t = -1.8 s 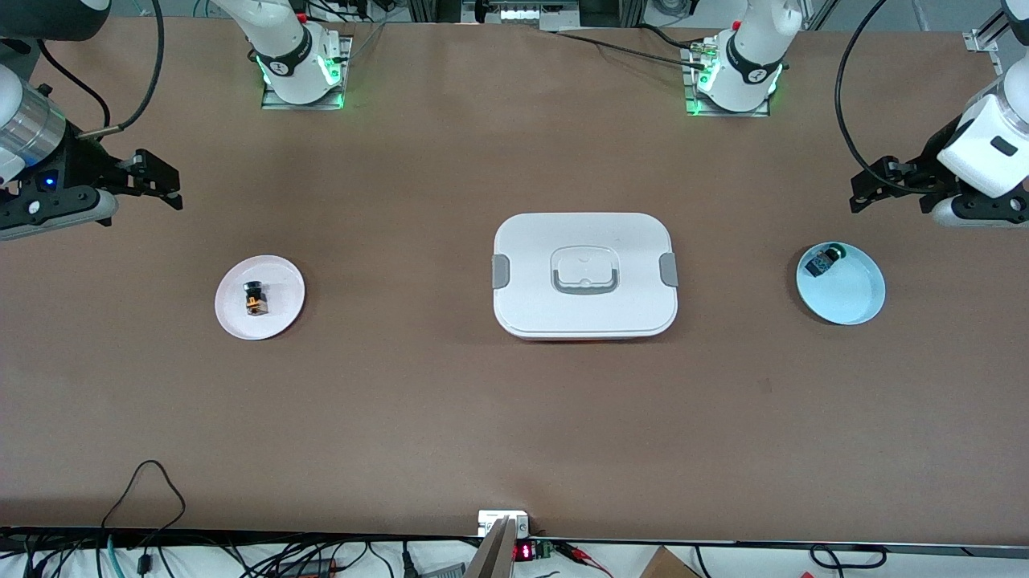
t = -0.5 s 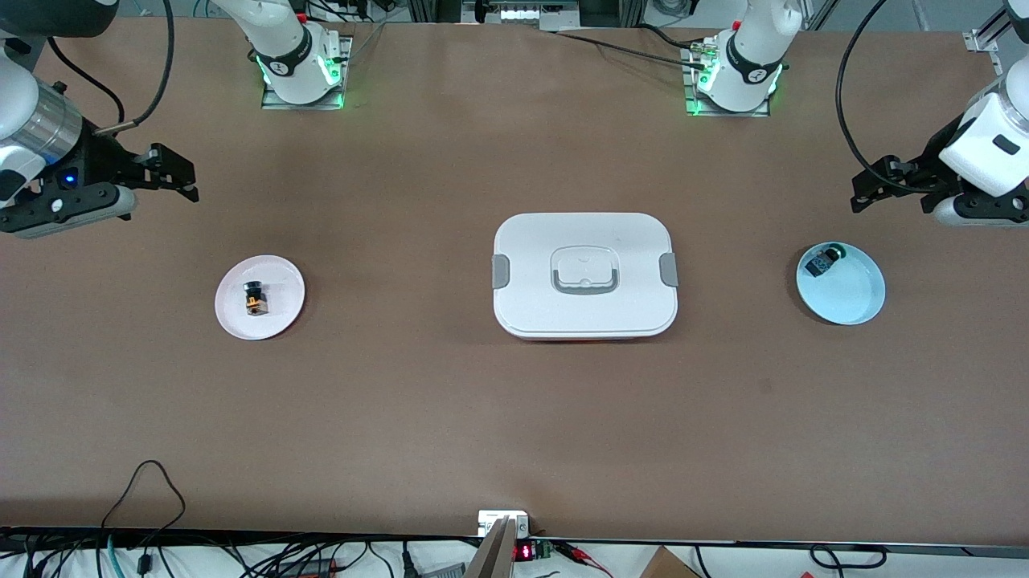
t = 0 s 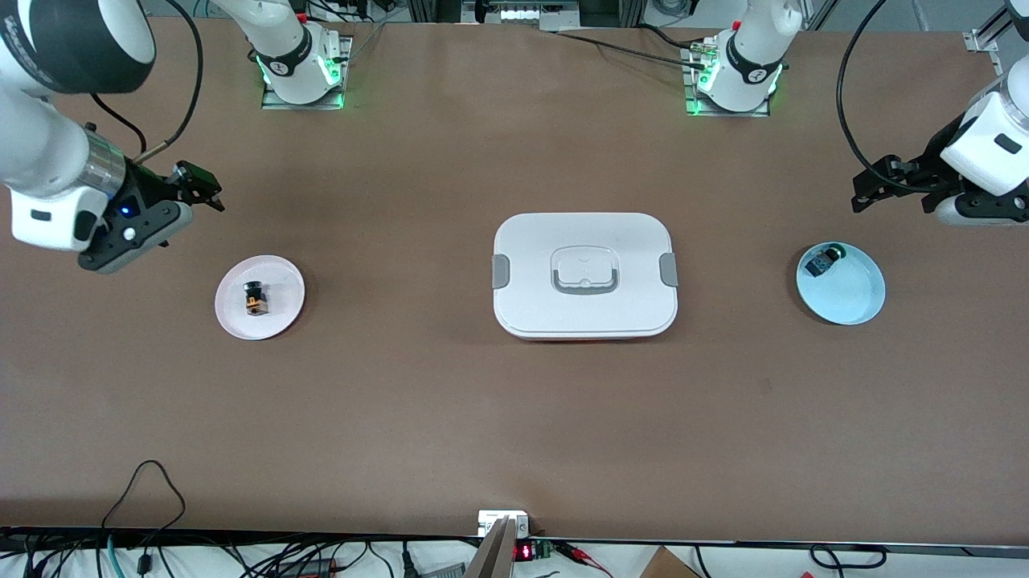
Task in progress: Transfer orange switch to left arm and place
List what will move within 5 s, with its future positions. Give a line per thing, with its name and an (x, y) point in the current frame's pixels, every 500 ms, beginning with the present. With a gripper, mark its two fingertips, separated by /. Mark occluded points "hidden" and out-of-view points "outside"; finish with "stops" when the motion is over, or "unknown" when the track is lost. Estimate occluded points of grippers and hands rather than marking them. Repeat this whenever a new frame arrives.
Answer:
robot's right gripper: (165, 240)/(217, 208) (178, 281)/(215, 237) (216, 309)/(229, 263) (244, 308)/(241, 266) (242, 305)/(236, 265) (249, 310)/(242, 271) (253, 313)/(247, 276) (256, 315)/(250, 278) (257, 316)/(251, 279) stops

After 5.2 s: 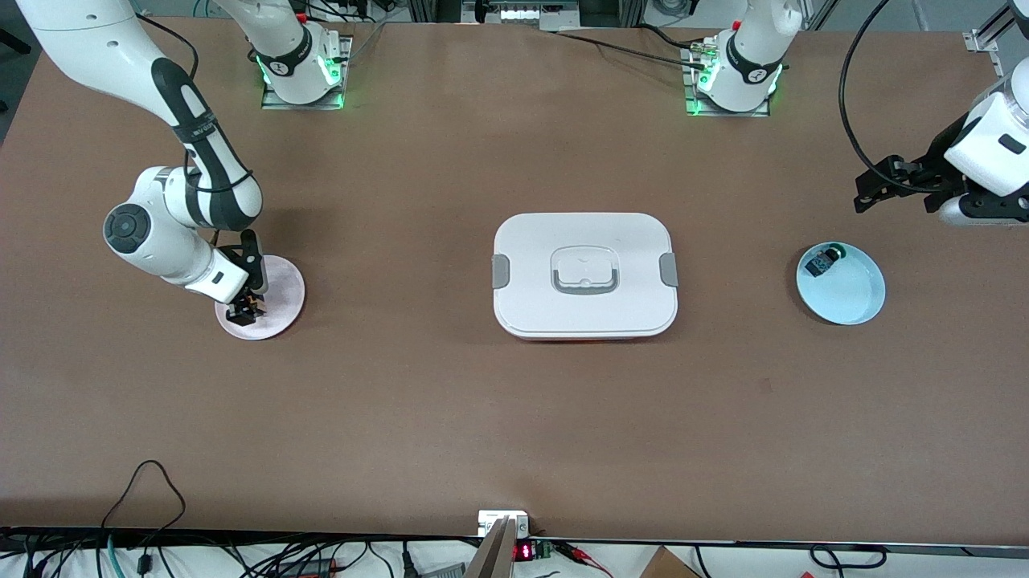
orange and black switch: (256, 300) (284, 291) (369, 265) (447, 238) (523, 212) (576, 188) (587, 182) (591, 179) (592, 178) (595, 179) (617, 184)
robot's left gripper: (859, 207)/(923, 207) (859, 207)/(923, 207) (859, 207)/(923, 207) (858, 207)/(922, 207) (833, 210)/(888, 212) (728, 204)/(751, 210) (685, 217)/(675, 213) (622, 198)/(612, 192) (594, 183)/(587, 177) (579, 174)/(576, 172) (582, 177)/(579, 174)
robot's right gripper: (257, 314)/(252, 286) (288, 302)/(284, 271) (371, 282)/(371, 247) (448, 260)/(449, 222) (527, 236)/(535, 193) (580, 206)/(592, 161) (589, 200)/(603, 155) (594, 196)/(607, 151) (594, 196)/(607, 151) (594, 197)/(608, 152) (587, 203)/(605, 148)

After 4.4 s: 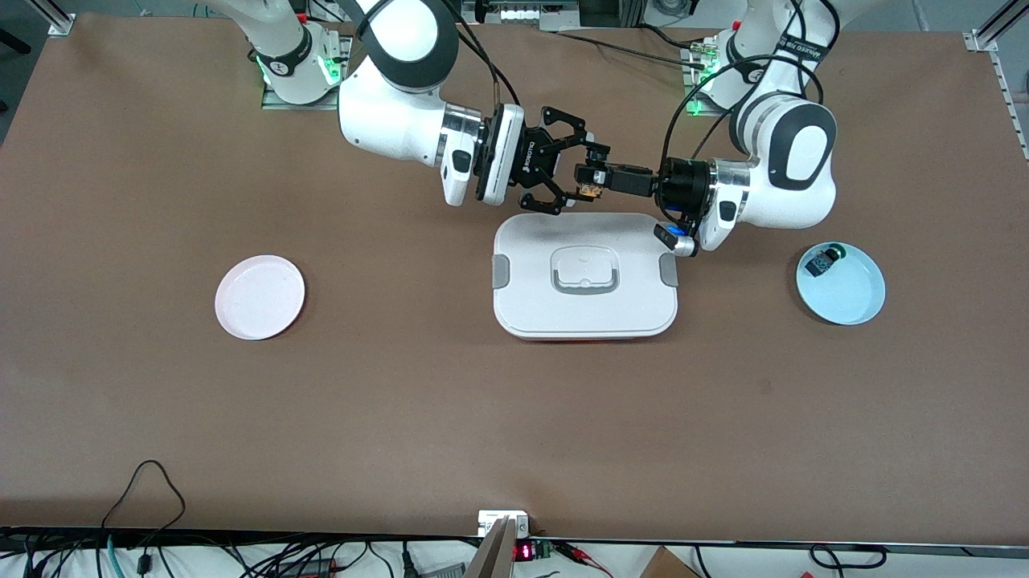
orange and black switch: (592, 178) (614, 183) (635, 188) (701, 214) (778, 244) hidden hidden hidden hidden (836, 299) (836, 299)
robot's left gripper: (579, 174)/(576, 172) (580, 175)/(577, 172) (609, 185)/(611, 186) (677, 213)/(687, 218) (770, 243)/(784, 253) (836, 276)/(847, 289) (833, 286)/(839, 300) (833, 291)/(840, 307) (844, 254)/(862, 295) (860, 219)/(897, 257) (842, 217)/(903, 229)
robot's right gripper: (594, 197)/(607, 152) (591, 199)/(607, 149) (542, 244)/(564, 185) (427, 286)/(446, 230) (346, 281)/(366, 230) (238, 273)/(271, 233) (157, 250)/(203, 219) (157, 250)/(203, 219) (157, 250)/(203, 219) (156, 250)/(202, 220) (97, 231)/(157, 208)

